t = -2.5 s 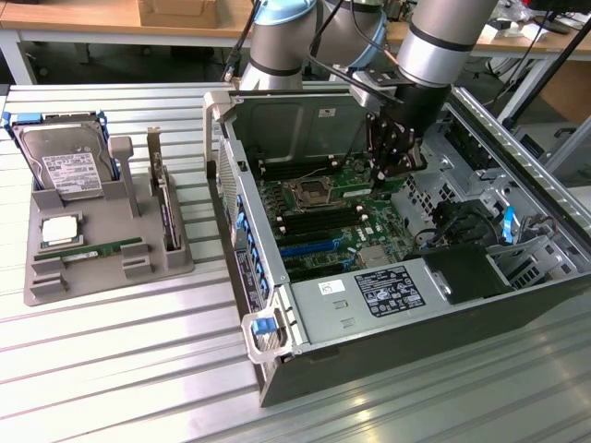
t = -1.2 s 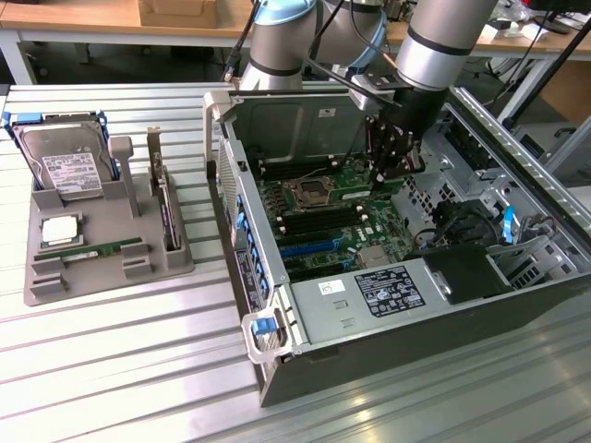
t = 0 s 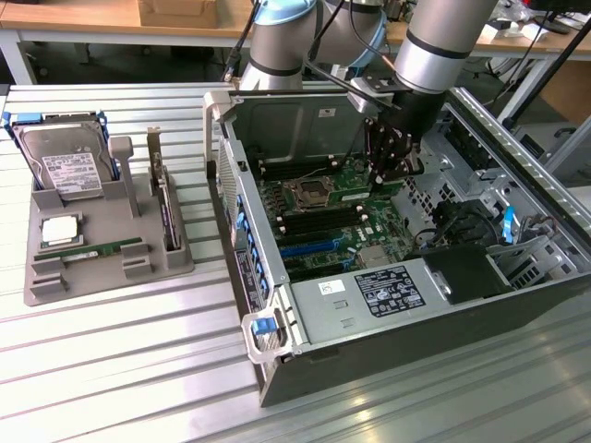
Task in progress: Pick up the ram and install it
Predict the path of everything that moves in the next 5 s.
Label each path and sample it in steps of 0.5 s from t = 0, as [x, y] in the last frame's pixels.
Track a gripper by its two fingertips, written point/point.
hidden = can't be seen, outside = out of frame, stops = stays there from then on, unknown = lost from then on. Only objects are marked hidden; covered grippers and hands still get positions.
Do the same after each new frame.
green RAM stick: [365, 192] [365, 193] [362, 194] [357, 195] [351, 197] [345, 199] [341, 202] [339, 206] [336, 208] [333, 210] [329, 213]
gripper: [372, 187]/[373, 188] [372, 188]/[373, 189] [371, 188]/[371, 189] [365, 189]/[366, 190] [358, 190]/[358, 191] [351, 193]/[352, 194] [348, 197]/[349, 198] [346, 202]/[347, 203] [344, 205]/[344, 206] [340, 207]/[341, 208] [337, 208]/[338, 209]

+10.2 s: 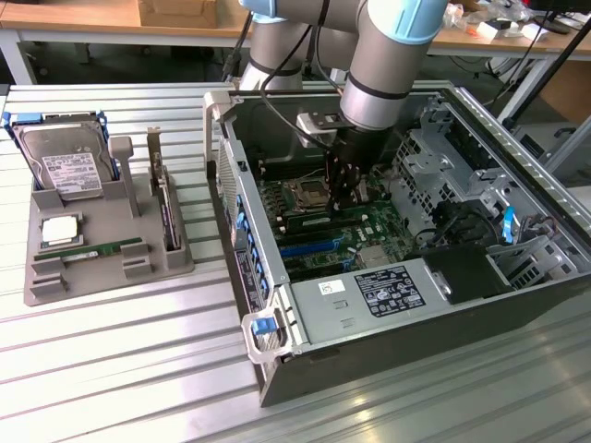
gripper: [332, 213]/[332, 214] [332, 207]/[335, 212] [343, 205]/[343, 206] [367, 202]/[367, 202] [384, 196]/[384, 196] [388, 188]/[388, 188] [383, 188]/[383, 189] [370, 196]/[370, 196] [365, 205]/[365, 205] stops

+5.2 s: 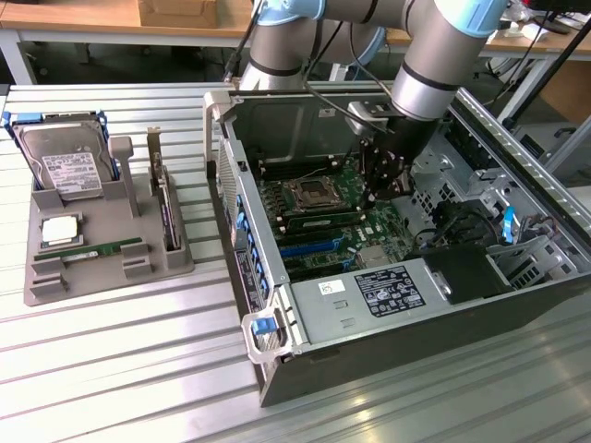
gripper: [365, 204]/[365, 205] [344, 207]/[345, 207] [322, 210]/[322, 210] [303, 213]/[303, 213] [296, 217]/[297, 218] [296, 221]/[296, 221] [305, 214]/[305, 215] [327, 211]/[328, 211] [354, 208]/[354, 208] [370, 204]/[370, 205] [382, 194]/[382, 194]

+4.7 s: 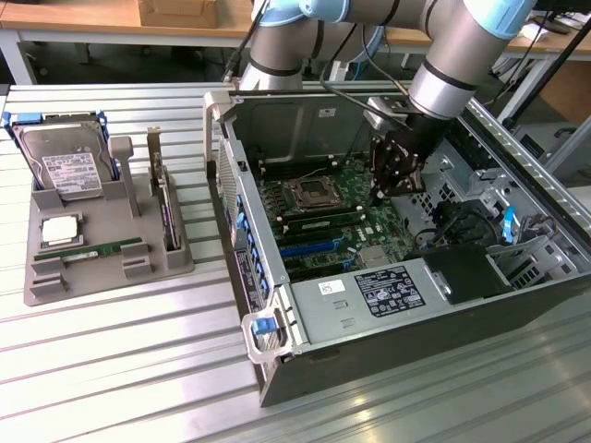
gripper: [375, 201]/[375, 201] [386, 188]/[387, 188] [391, 180]/[391, 180] stops

